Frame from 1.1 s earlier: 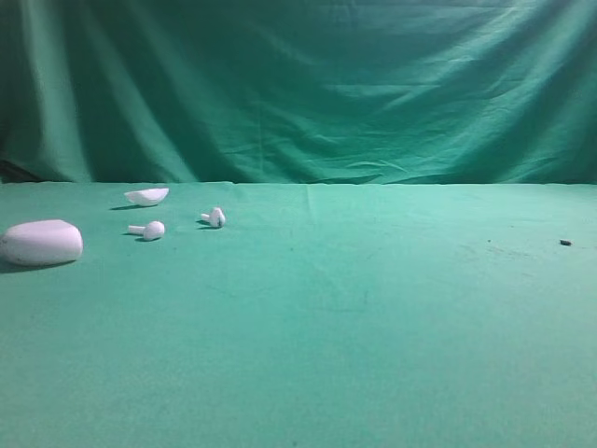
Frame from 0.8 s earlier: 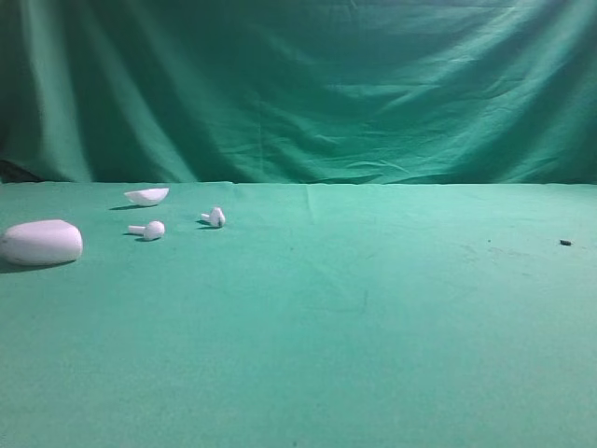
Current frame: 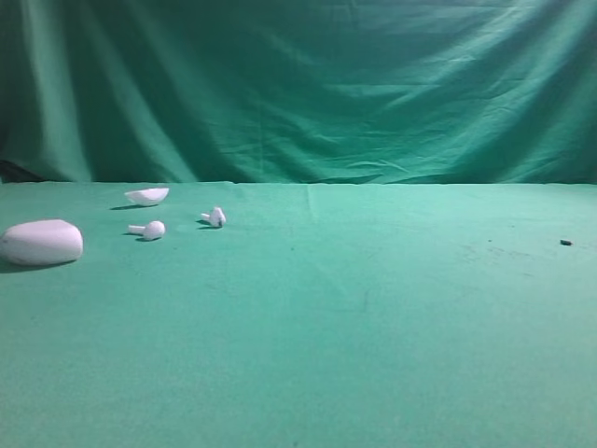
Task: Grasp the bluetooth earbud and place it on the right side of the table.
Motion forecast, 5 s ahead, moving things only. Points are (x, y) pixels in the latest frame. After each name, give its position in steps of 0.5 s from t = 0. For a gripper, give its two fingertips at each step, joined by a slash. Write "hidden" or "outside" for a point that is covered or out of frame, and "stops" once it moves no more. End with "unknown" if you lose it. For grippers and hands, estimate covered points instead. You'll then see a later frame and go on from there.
white bluetooth earbud: (215, 217) (215, 217) (215, 217) (215, 217) (215, 217) (215, 217) (215, 217) (229, 206) hidden hidden hidden
black robot gripper: outside outside outside outside (201, 185)/(231, 185) (190, 217)/(242, 208) (199, 225)/(233, 219) (218, 212)/(236, 211) outside outside outside

